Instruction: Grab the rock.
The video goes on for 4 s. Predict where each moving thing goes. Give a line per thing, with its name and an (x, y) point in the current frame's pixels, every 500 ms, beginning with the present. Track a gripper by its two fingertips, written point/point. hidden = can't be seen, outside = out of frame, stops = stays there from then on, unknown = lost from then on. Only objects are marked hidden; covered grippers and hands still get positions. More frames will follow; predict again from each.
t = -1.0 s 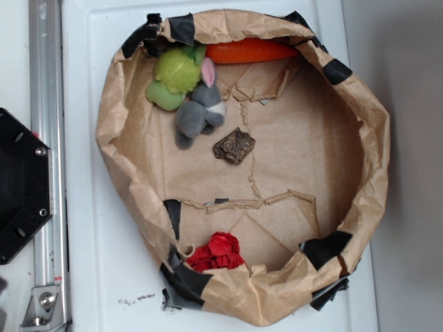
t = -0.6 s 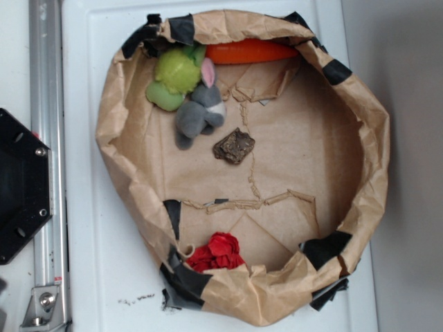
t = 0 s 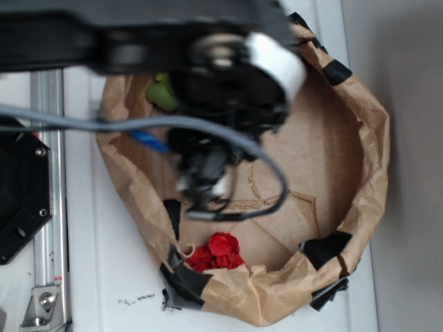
black robot gripper: (194, 126)/(248, 134) (217, 132)/(265, 141) (201, 138)/(250, 146) (190, 122)/(242, 129) (213, 109)/(270, 118) (211, 125)/(258, 142) (195, 134)/(241, 145) (209, 129)/(249, 147) (223, 131)/(259, 142)

